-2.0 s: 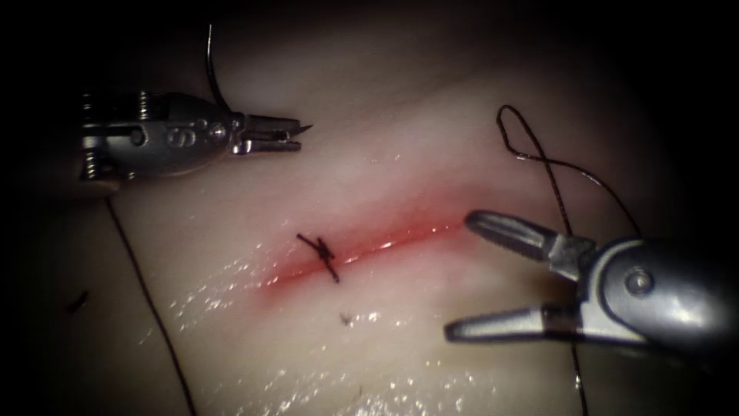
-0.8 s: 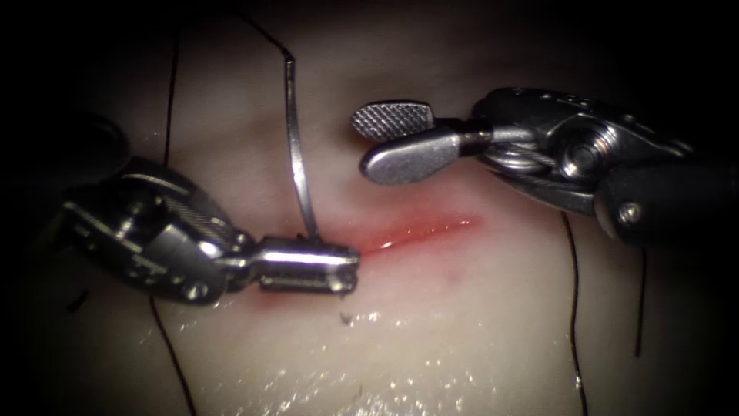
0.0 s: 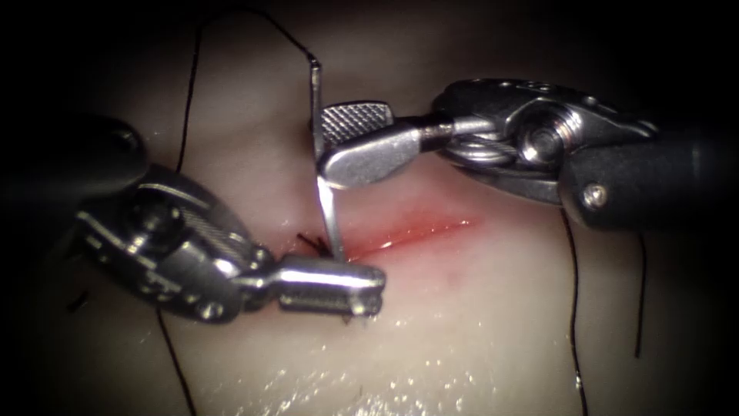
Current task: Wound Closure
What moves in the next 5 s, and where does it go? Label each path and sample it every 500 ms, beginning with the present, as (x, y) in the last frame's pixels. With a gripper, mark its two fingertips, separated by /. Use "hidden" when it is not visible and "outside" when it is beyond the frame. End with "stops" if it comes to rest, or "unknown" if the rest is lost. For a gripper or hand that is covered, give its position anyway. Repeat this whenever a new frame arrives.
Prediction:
curved suture needle: (326, 194) (330, 197) (336, 200) (349, 203) (387, 195) (401, 169) (407, 160) (406, 161) (405, 153) (399, 155) (407, 179)
black suture thread: (185, 150) (187, 150) (190, 151) (195, 150) (211, 136) (219, 133) (219, 134) (217, 136) (215, 132) (210, 130) (218, 139)
left gripper: (385, 277)/(380, 304) (389, 280)/(385, 306) (394, 281)/(390, 309) (394, 280)/(390, 318) (380, 275)/(385, 327) (395, 271)/(397, 285) (396, 257)/(400, 273) (397, 268)/(402, 285) (400, 269)/(405, 288) (397, 270)/(402, 288) (386, 269)/(390, 288)
right gripper: (313, 124)/(320, 174) (293, 133)/(302, 180) (285, 145)/(292, 184) (296, 153)/(299, 169) (340, 124)/(342, 150) (366, 98)/(366, 125) (374, 93)/(374, 120) (374, 101)/(373, 127) (372, 91)/(371, 119) (368, 95)/(366, 122) (378, 127)/(376, 154)

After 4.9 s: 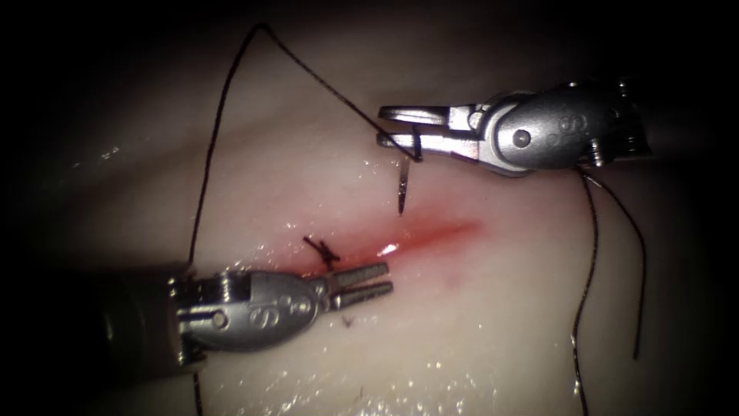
curved suture needle: (408, 166) (406, 228) (409, 267) (418, 246) (427, 226) (387, 220) (375, 220) (377, 218) (369, 247) (362, 256) (373, 251)
black suture thread: (216, 133) (229, 162) (237, 191) (258, 170) (280, 149) (223, 150) (201, 156) (206, 156) (221, 177) (221, 175) (229, 169)
left gripper: (388, 268)/(391, 287) (379, 274)/(383, 292) (368, 287)/(373, 305) (394, 287)/(399, 303) (420, 287)/(424, 302) (403, 306)/(406, 321) (401, 312)/(404, 328) (401, 313)/(404, 329) (389, 314)/(392, 329) (383, 311)/(385, 327) (380, 307)/(383, 324)
right gripper: (380, 112)/(378, 140) (372, 187)/(369, 211) (378, 226)/(374, 248) (385, 208)/(382, 232) (393, 190)/(391, 215) (352, 170)/(352, 198) (329, 156)/(329, 177) (335, 156)/(333, 171) (335, 202)/(333, 213) (328, 198)/(325, 222) (338, 163)/(332, 215)

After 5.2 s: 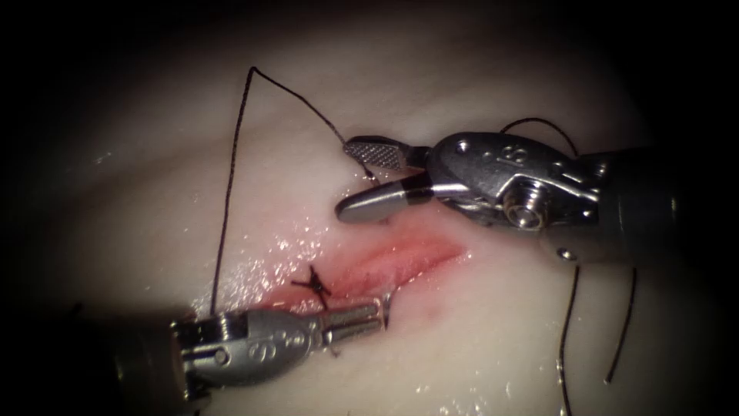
curved suture needle: (380, 248) (380, 246) (387, 274) (403, 272) (410, 283) (419, 303) (424, 277) (418, 208) (405, 166) (417, 209) (433, 249)
black suture thread: (233, 168) (229, 191) (232, 191) (241, 185) (247, 184) (253, 183) (279, 197) (343, 209) (344, 210) (346, 214) (348, 216)
left gripper: (379, 306)/(382, 324) (374, 310)/(376, 327) (368, 315)/(372, 335) (408, 291)/(411, 344) (428, 298)/(431, 340) (451, 313)/(458, 336) (464, 291)/(470, 315) (473, 244)/(476, 276) (460, 201)/(461, 233) (468, 256)/(465, 283) (482, 303)/(477, 327)
right gripper: (344, 147)/(336, 211) (338, 172)/(334, 186) (348, 192)/(343, 226) (436, 161)/(438, 196) (445, 160)/(445, 195) (449, 163)/(448, 194) (460, 198)/(466, 243) (479, 243)/(495, 302) (487, 191)/(505, 232) (451, 189)/(472, 214) (404, 211)/(426, 232)

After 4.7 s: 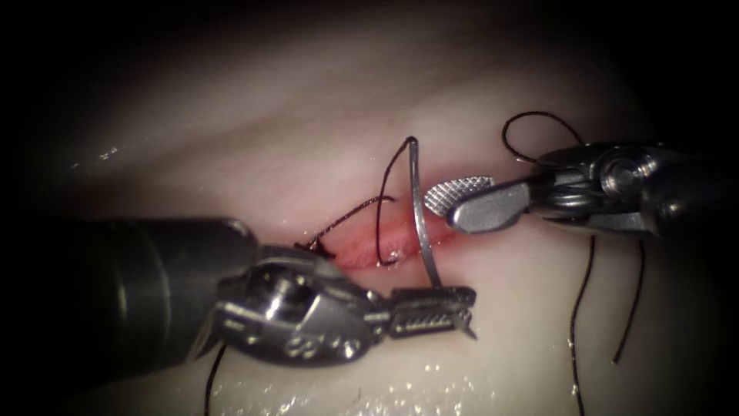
curved suture needle: (426, 242) (438, 254) (447, 260) (448, 239) (457, 217) (455, 220) (441, 220) (427, 212) (413, 204) (403, 208) (396, 218)
left gripper: (475, 296)/(470, 319) (486, 309)/(482, 332) (426, 234)/(449, 380) (398, 244)/(413, 329) (397, 267)/(399, 280) (397, 260)/(397, 271) (392, 257)/(390, 269) (384, 259)/(380, 272) (377, 261)/(370, 276) (375, 257)/(364, 280) (375, 251)/(360, 285)
right gripper: (425, 200)/(447, 220) (390, 218)/(412, 240) (398, 227)/(409, 240) (401, 197)/(408, 212) (408, 161)/(416, 182) (408, 158)/(417, 184) (400, 159)/(406, 186) (391, 151)/(395, 178) (382, 144)/(383, 171) (375, 152)/(374, 179) (368, 171)/(366, 198)

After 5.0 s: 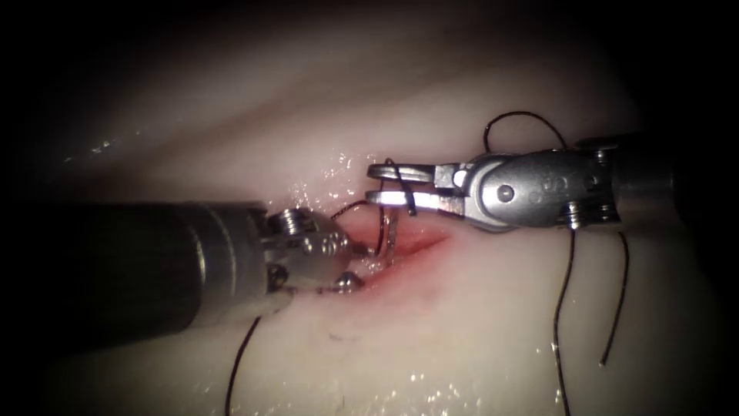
curved suture needle: (396, 218) (396, 222) (395, 226) (394, 228) (391, 225) (387, 222) (386, 219) (385, 214) (385, 216) (378, 228) (376, 239)
black suture thread: (341, 213) (336, 218) (332, 224) (328, 230) (323, 236) (319, 243) (318, 243) (320, 242) (321, 242) (316, 242) (314, 242)
left gripper: (375, 251)/(360, 285) (376, 248)/(371, 293) (376, 245)/(383, 301) (379, 249)/(394, 312) (394, 278)/(408, 337) (409, 307)/(421, 361) (415, 321)/(426, 373) (418, 330)/(428, 380) (415, 336)/(424, 381) (404, 341)/(412, 385) (400, 345)/(407, 387)
right gripper: (368, 171)/(366, 198) (364, 174)/(363, 200) (360, 178)/(360, 203) (356, 179)/(357, 204) (353, 172)/(353, 195) (349, 164)/(350, 186) (344, 162)/(346, 181) (339, 161)/(342, 178) (339, 161)/(343, 176) (331, 177)/(336, 190) (327, 191)/(334, 203)

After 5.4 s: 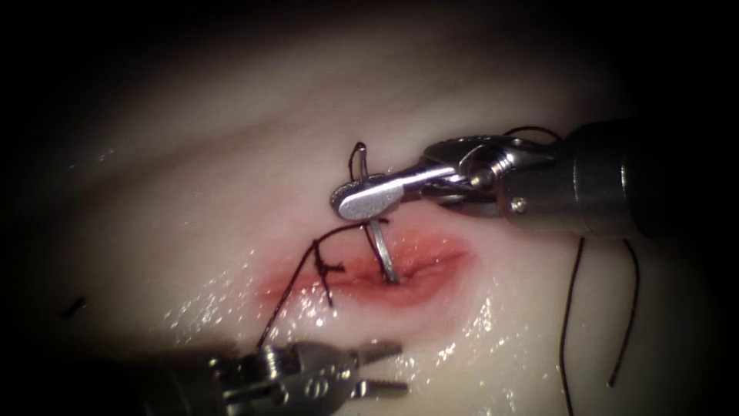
curved suture needle: (380, 244) (387, 269) (388, 267) (391, 227) (389, 223) (389, 223) (394, 233) (410, 270) (430, 315) (418, 313) (387, 289)
black suture thread: (316, 243) (319, 263) (323, 258) (331, 228) (332, 229) (333, 229) (338, 236) (346, 245) (336, 238) (326, 237) (318, 237)
left gripper: (401, 347)/(408, 389) (396, 345)/(401, 384) (394, 345)/(400, 384) (398, 327)/(404, 365) (421, 285)/(430, 333) (426, 264)/(437, 315) (440, 260)/(448, 299) (452, 280)/(460, 301) (462, 297)/(467, 313) (446, 345)/(447, 355) (425, 414)/(425, 414)
right gripper: (331, 198)/(338, 209) (341, 242)/(346, 251) (351, 241)/(357, 251) (411, 192)/(421, 214) (468, 187)/(484, 222) (468, 199)/(485, 237) (460, 201)/(477, 242) (448, 205)/(464, 249) (441, 209)/(458, 253) (440, 232)/(455, 291) (441, 269)/(450, 350)

